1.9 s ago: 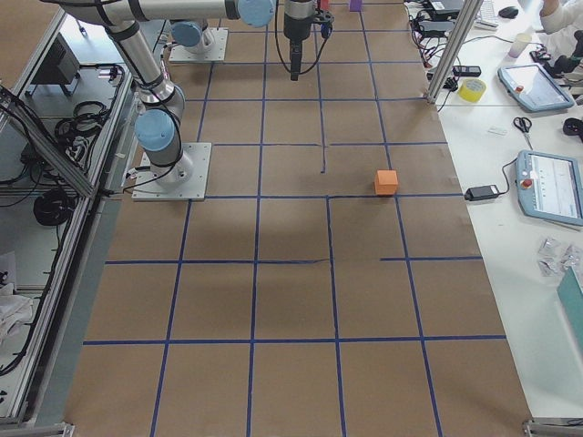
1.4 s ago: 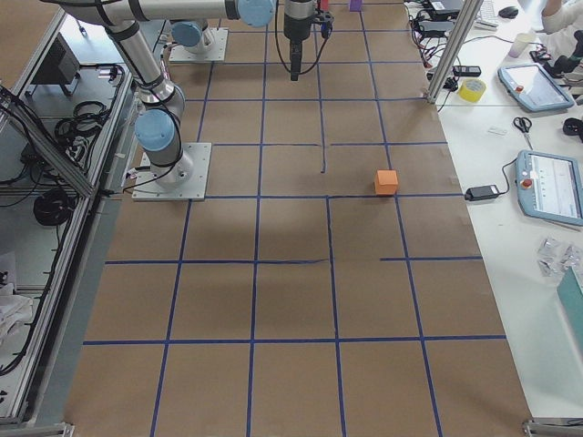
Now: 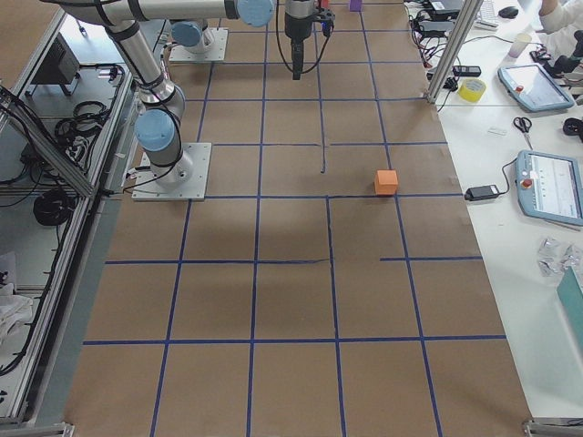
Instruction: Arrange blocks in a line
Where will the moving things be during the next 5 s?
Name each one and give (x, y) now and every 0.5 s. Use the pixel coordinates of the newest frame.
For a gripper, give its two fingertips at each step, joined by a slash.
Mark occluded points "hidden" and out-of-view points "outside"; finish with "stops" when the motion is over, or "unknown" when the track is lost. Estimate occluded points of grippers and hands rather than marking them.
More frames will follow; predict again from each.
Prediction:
orange block: (386, 182) (386, 182) (386, 182) (386, 182) (386, 182) (386, 182) (385, 176) (382, 165) (379, 154) (373, 134) (364, 106)
robot's right gripper: (295, 62)/(296, 79) (301, 68)/(302, 86) (331, 98)/(333, 117) (352, 133)/(357, 152) (367, 152)/(372, 172) (375, 164)/(382, 184) (380, 170)/(388, 189) (385, 174)/(392, 192) (386, 167)/(390, 178) (374, 119)/(377, 130) (361, 92)/(364, 101)

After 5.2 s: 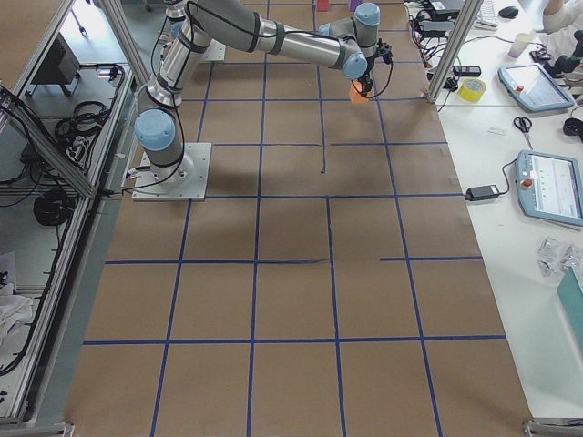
orange block: (359, 93) (355, 90) (351, 88) stops
robot's left gripper: outside outside outside outside outside outside (333, 13)/(337, 23) (350, 40)/(354, 51) (349, 62)/(352, 74) (348, 72)/(351, 84) (348, 75)/(350, 87)
robot's right gripper: (360, 88)/(363, 96) (355, 83)/(358, 91) (350, 81)/(353, 89) (350, 75)/(354, 87) (353, 64)/(356, 79) (345, 57)/(349, 74) (315, 62)/(316, 80) (305, 63)/(306, 80) stops

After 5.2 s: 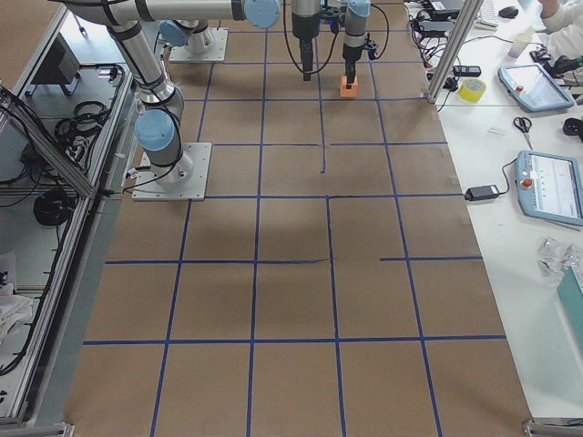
orange block: (349, 86) (349, 86) (353, 66) (348, 42) (340, 19) hidden hidden hidden hidden (340, 2) (341, 4)
robot's left gripper: (348, 76)/(349, 88) (349, 79)/(349, 87) (353, 61)/(354, 68) (351, 33)/(352, 39) (339, 13)/(340, 18) outside outside outside outside outside/(340, 1) outside/(340, 4)
robot's right gripper: (305, 65)/(307, 81) (307, 65)/(308, 81) (304, 64)/(302, 81) (296, 64)/(293, 81) (295, 69)/(293, 87) (312, 70)/(311, 88) (310, 71)/(309, 89) (306, 69)/(305, 87) (302, 68)/(300, 86) stops

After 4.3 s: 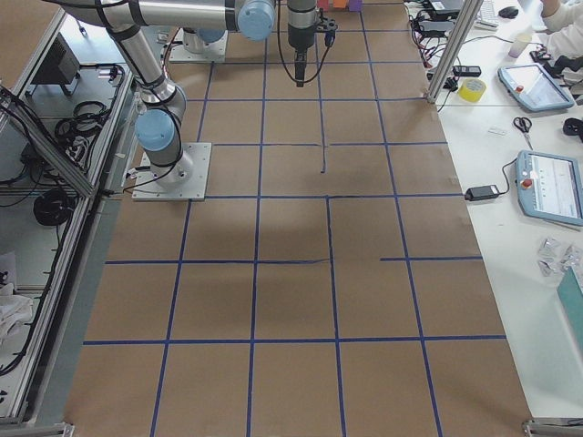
robot's left gripper: outside outside/(340, 3) (339, 1)/(339, 5) (340, 1)/(340, 5) outside/(339, 3) outside outside outside outside outside outside

